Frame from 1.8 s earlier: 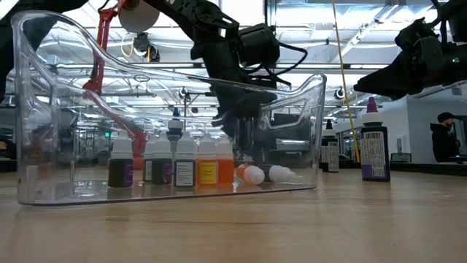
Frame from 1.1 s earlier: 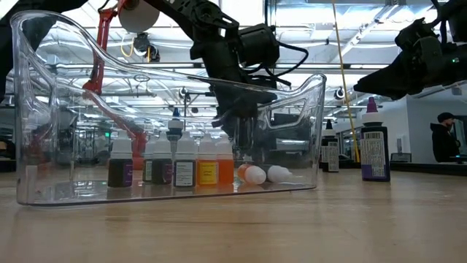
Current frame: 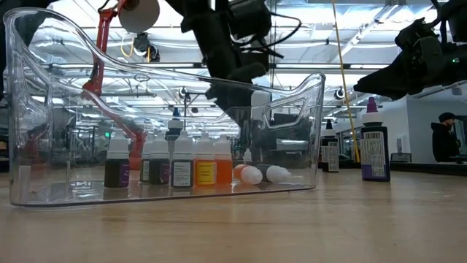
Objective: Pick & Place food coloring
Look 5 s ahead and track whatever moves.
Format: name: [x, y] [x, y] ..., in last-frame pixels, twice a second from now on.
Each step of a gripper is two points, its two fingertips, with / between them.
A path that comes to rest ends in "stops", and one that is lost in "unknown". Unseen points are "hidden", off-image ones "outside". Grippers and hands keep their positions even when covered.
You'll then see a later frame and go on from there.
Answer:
clear plastic bin: [165, 123] [165, 113] [165, 104] [168, 104] [180, 133] [178, 133] [171, 131] [166, 130] stops
small purple-label bottle: [117, 161] [118, 153] [119, 146] [124, 146] [146, 170] stops
small dark green bottle: [149, 161] [150, 154] [150, 148] [156, 147] [174, 161] [174, 161] hidden hidden hidden hidden hidden
small dark purple bottle: [160, 161] [160, 154] [159, 148] [163, 146] [180, 161] [179, 161] [177, 161] stops
small dark white-label bottle: [182, 161] [181, 154] [180, 147] [180, 145] [180, 161] [179, 161] [175, 161] [171, 161] stops
small yellow-label bottle: [206, 162] [204, 156] [203, 149] [202, 147] [203, 161] [202, 161] [198, 161] stops
small orange bottle: [223, 161] [222, 155] [221, 149] [220, 148] [219, 161] stops
small orange bottle: [247, 174] [246, 168] [245, 163] [244, 161] [240, 171] stops
small dark white-capped bottle: [271, 173] [271, 168] [271, 163] [271, 161] [268, 172] [264, 172] [267, 173] stops
robot's left gripper: [247, 128]/[252, 128] [250, 143]/[258, 143] [250, 147]/[259, 148] [245, 147]/[254, 150] [245, 148]/[254, 151] [247, 153]/[256, 155] [245, 156]/[252, 157] [285, 133]/[286, 133] [271, 36]/[271, 36] [192, 33]/[192, 32] [129, 35]/[129, 35]
robot's right gripper: [356, 84]/[354, 88] [356, 84]/[354, 88] [356, 85]/[354, 89] [356, 85]/[354, 89] [356, 85]/[354, 89] [356, 85]/[354, 89] [356, 85]/[354, 89] [356, 85]/[354, 89] [356, 87]/[354, 91] [354, 83]/[353, 87] [355, 55]/[352, 66]

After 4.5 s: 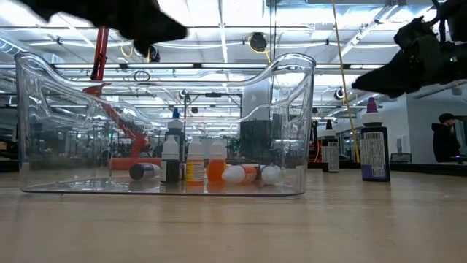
clear plastic bin: [166, 130] [166, 130] [166, 130] [162, 130] [146, 130] stops
small purple-label bottle: [144, 171] [144, 171] [144, 171] [143, 171] [135, 172] stops
small dark purple bottle: [175, 161] [175, 161] [175, 161] [173, 161] [164, 161] stops
small dark white-label bottle: [170, 161] [170, 161] [170, 161] [168, 161] [158, 161] stops
small yellow-label bottle: [195, 161] [195, 161] [195, 161] [192, 162] [183, 162] stops
small orange bottle: [217, 161] [217, 161] [217, 161] [215, 161] [205, 161] stops
small orange bottle: [240, 173] [240, 173] [240, 173] [237, 173] [228, 174] stops
small dark white-capped bottle: [271, 174] [270, 174] [269, 174] [266, 174] [254, 175] stops
small red-label bottle: [253, 169] [253, 169] [253, 169] [253, 169] [253, 169] [254, 162] [255, 127] [257, 93] [259, 79] [261, 80] [259, 71]
robot's left gripper: [192, 33]/[192, 32] [129, 35]/[129, 35] [99, 47]/[99, 47] [98, 50]/[96, 48] [98, 50]/[96, 47] [98, 50]/[96, 47] [103, 38]/[101, 35] [144, 37]/[144, 33] [236, 45]/[240, 30] [258, 75]/[264, 67] [251, 83]/[258, 79]
robot's right gripper: [354, 83]/[353, 87] [355, 55]/[352, 66] [305, 74]/[307, 80] [276, 156]/[280, 155] [277, 168]/[283, 166] [277, 177]/[283, 174] [278, 160]/[279, 159] [257, 88]/[257, 88] [257, 79]/[257, 79] [261, 83]/[260, 83] [255, 72]/[255, 72]

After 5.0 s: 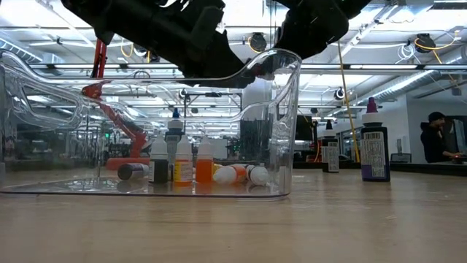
small red-label bottle: [259, 71] [259, 70] [258, 70] [257, 71] [256, 73] [254, 81] [235, 54] [213, 27] [209, 26] [212, 33] [220, 25]
robot's left gripper: [251, 83]/[258, 79] [255, 78]/[262, 72] [257, 76]/[263, 69] [262, 66]/[267, 57] [259, 73]/[265, 65] [260, 77]/[262, 74] [238, 82]/[240, 80] [206, 23]/[205, 19] [212, 31]/[211, 27] [213, 35]/[212, 31] [213, 36]/[212, 32]
robot's right gripper: [255, 72]/[255, 72] [256, 72]/[256, 73] [257, 73]/[256, 73] [258, 76]/[257, 76] [258, 76]/[258, 76] [258, 76]/[258, 76] [271, 82]/[271, 81] [237, 34]/[241, 37] [223, 25]/[225, 32] [214, 26]/[216, 34] [215, 32]/[216, 36]

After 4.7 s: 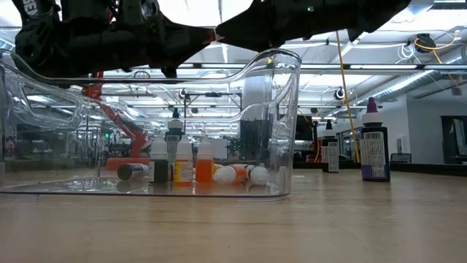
clear plastic bin: [146, 130] [146, 130] [146, 130] [146, 130] [174, 129] [174, 129] [188, 128] [197, 128] [207, 128] stops
small purple-label bottle: [134, 172] [134, 172] [134, 172] [134, 172] [149, 172] [153, 172] [155, 172] [162, 172] [172, 172] [166, 172] [167, 172]
small dark white-label bottle: [158, 161] [158, 161] [158, 161] [158, 161] [182, 161] [182, 161] [188, 161] [194, 161] [202, 161] stops
small yellow-label bottle: [183, 162] [183, 162] [183, 162] [183, 162] [208, 162] [208, 162] [209, 162] [216, 162] [224, 162] stops
small orange bottle: [204, 161] [204, 161] [204, 161] [204, 161] [228, 161] [223, 161] [219, 161] [225, 161] [232, 161] stops
small orange bottle: [230, 174] [230, 174] [230, 174] [230, 174] [248, 174] [240, 175] [238, 174] [253, 175] [258, 175] [254, 175] [251, 175]
small dark white-capped bottle: [257, 175] [257, 175] [257, 175] [257, 175] [269, 175] [260, 175] [265, 173] [278, 174] stops
small red-label bottle: [213, 35] [224, 19] [235, 2] [228, 77] [273, 147] [267, 148] [290, 157] [306, 163] [306, 165] [285, 173] [282, 176]
robot's left gripper: [213, 36]/[212, 32] [213, 38]/[213, 34] [204, 18]/outside [197, 23]/[194, 2] [198, 31]/[195, 12] [198, 31]/[195, 13] [198, 32]/[195, 13] [198, 32]/[195, 13] [198, 32]/[195, 12] [198, 37]/[195, 18] [198, 42]/[194, 24]
robot's right gripper: [214, 29]/[217, 35] [216, 37]/[217, 38] [242, 5]/[240, 7] [244, 76]/[240, 77] [279, 143]/[273, 142] [273, 147]/[267, 146] [303, 145]/[296, 145] [323, 158]/[309, 159] [316, 152]/[295, 152] [294, 47]/[283, 53] [361, 57]/[355, 58]

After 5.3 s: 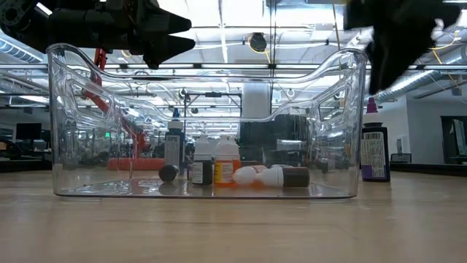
large purple-capped bottle: [374, 143] [359, 122] [343, 101] [328, 88] [316, 102] [304, 117] [302, 126] [316, 126] stops
robot's left gripper: [198, 42]/[194, 24] [198, 46]/[195, 29] [198, 46]/[195, 29] [198, 46]/[195, 29] [198, 47]/[195, 30] [198, 48]/[194, 31] [198, 48]/[194, 31] [197, 49]/[194, 32] [197, 50]/[194, 33] [197, 50]/[194, 33] [197, 53]/[194, 38]
robot's right gripper: [374, 88]/[367, 91] [373, 121]/[365, 124] [365, 128]/[360, 130] [315, 53]/[311, 58] [287, 39]/[277, 48] [290, 71]/[279, 80] [280, 100]/[270, 107] [278, 52]/[262, 80] [293, 17]/[287, 30] [328, 100]/[331, 100] [322, 128]/[326, 128]

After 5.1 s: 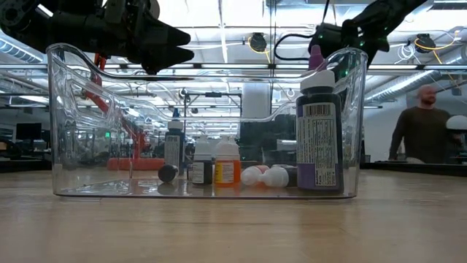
large black-capped bottle: hidden hidden hidden hidden [281, 82] [256, 76] [246, 108] [248, 121] stops
robot's right gripper: [320, 131]/[323, 131] [324, 136]/[327, 135] [324, 134]/[328, 134] [324, 134]/[325, 133] [282, 42]/[282, 45] [257, 52]/[252, 57] [243, 80]/[240, 83] [247, 99]/[244, 102] [243, 100]/[240, 102] [237, 97]/[234, 100] [245, 108]/[243, 111]

